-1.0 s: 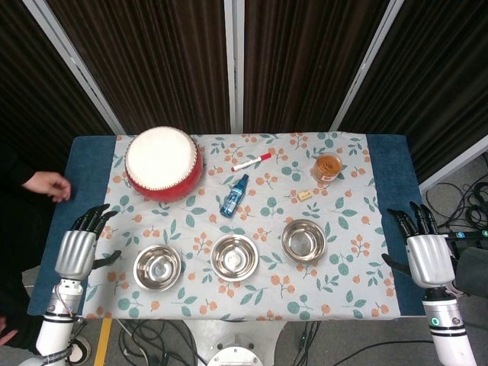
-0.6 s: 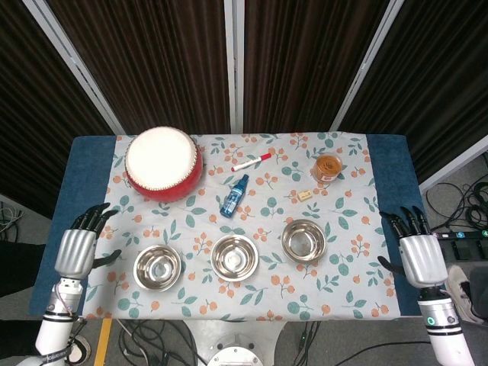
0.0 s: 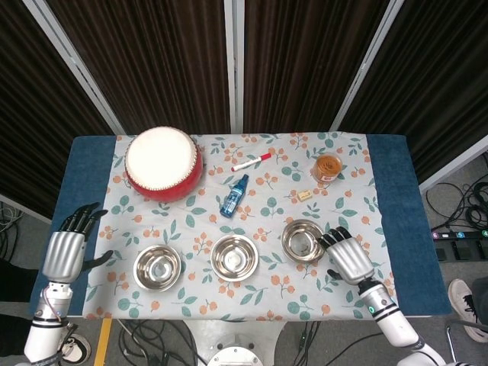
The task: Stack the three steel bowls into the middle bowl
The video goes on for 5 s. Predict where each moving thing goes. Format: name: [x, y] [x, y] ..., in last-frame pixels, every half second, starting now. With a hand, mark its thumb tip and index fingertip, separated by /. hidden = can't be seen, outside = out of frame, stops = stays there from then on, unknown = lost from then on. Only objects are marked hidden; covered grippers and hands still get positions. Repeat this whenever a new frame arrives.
steel bowl: [303, 240] [303, 240] [304, 239] [306, 234] [288, 231] [249, 242] [226, 261] [231, 254] stops
steel bowl: [234, 258] [234, 258] [234, 258] [234, 258] [234, 258] [231, 260] [223, 265] [231, 256] stops
left robot hand: [112, 252]/[108, 211] [110, 251]/[106, 211] [108, 250]/[103, 210] [108, 250]/[103, 210] [104, 250]/[99, 210] [97, 252]/[90, 211] [92, 257]/[85, 212] [101, 256]/[95, 216] [124, 280]/[132, 247] [146, 300]/[159, 273] [149, 299]/[162, 274]
right robot hand: [328, 271]/[316, 239] [314, 266]/[302, 240] [307, 261]/[296, 241] [305, 257]/[296, 238] [288, 254]/[279, 237] [255, 263]/[243, 246] [243, 271]/[224, 254] [272, 265]/[244, 233] [299, 247]/[277, 206] [312, 241]/[294, 197] [315, 241]/[297, 197]

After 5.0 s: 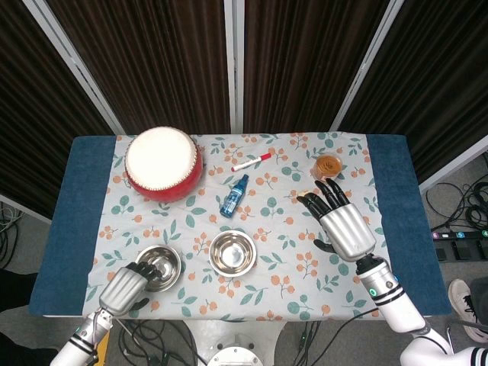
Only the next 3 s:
steel bowl: [157, 268] [156, 268] [164, 270] [171, 262] [211, 253] [233, 252] [232, 252]
left robot hand: [149, 300]/[162, 274] [156, 295]/[164, 274] [162, 294]/[171, 273] [166, 284]/[174, 267] [207, 276]/[216, 259] [222, 271]/[237, 252] [156, 242]/[170, 206]
right robot hand: [314, 241]/[297, 197] [320, 238]/[305, 193] [326, 235]/[311, 191] [329, 232]/[318, 185] [343, 221]/[339, 171] [354, 217]/[354, 165] [357, 230]/[355, 180]

